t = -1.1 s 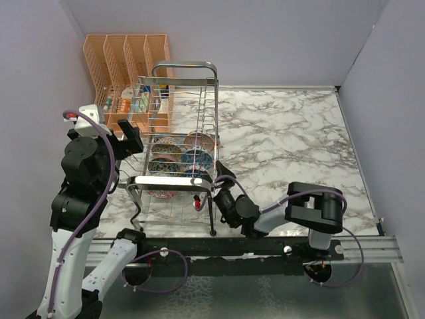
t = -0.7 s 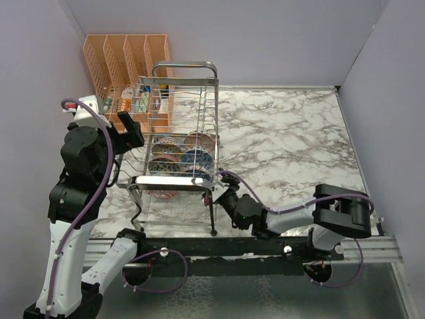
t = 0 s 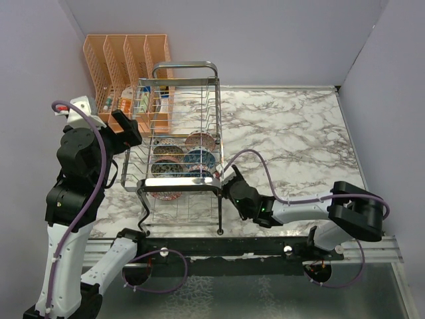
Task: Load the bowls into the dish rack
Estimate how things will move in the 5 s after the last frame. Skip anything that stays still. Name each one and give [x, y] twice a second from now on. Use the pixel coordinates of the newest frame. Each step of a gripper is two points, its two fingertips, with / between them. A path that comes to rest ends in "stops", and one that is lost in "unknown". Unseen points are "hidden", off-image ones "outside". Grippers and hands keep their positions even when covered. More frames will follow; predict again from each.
blue patterned bowl: [199, 178] [210, 170] [202, 162] [202, 162] [201, 162] [203, 165] [207, 170] [206, 172] [201, 173] stops
robot's left gripper: [106, 128]/[135, 119] [98, 130]/[127, 118] [97, 130]/[126, 118] [97, 130]/[125, 118] [95, 133]/[124, 120] stops
robot's right gripper: [214, 178]/[225, 169] [225, 168]/[238, 162] [227, 166]/[239, 161] [220, 168]/[232, 163] [210, 165]/[219, 162] [216, 166]/[216, 166] [219, 165]/[219, 165] [211, 169]/[211, 169] [217, 163]/[217, 163] [215, 167]/[217, 165] [207, 169]/[220, 161]

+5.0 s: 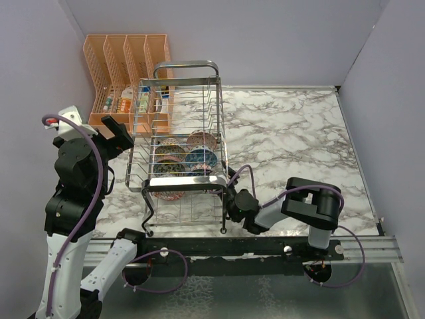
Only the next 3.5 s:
robot's right gripper: [207, 169]/[220, 161] [207, 166]/[222, 157] [203, 173]/[217, 161] [205, 179]/[218, 166] [207, 182]/[219, 168] [216, 177]/[229, 164] [230, 167]/[249, 158] [247, 155]/[267, 153]

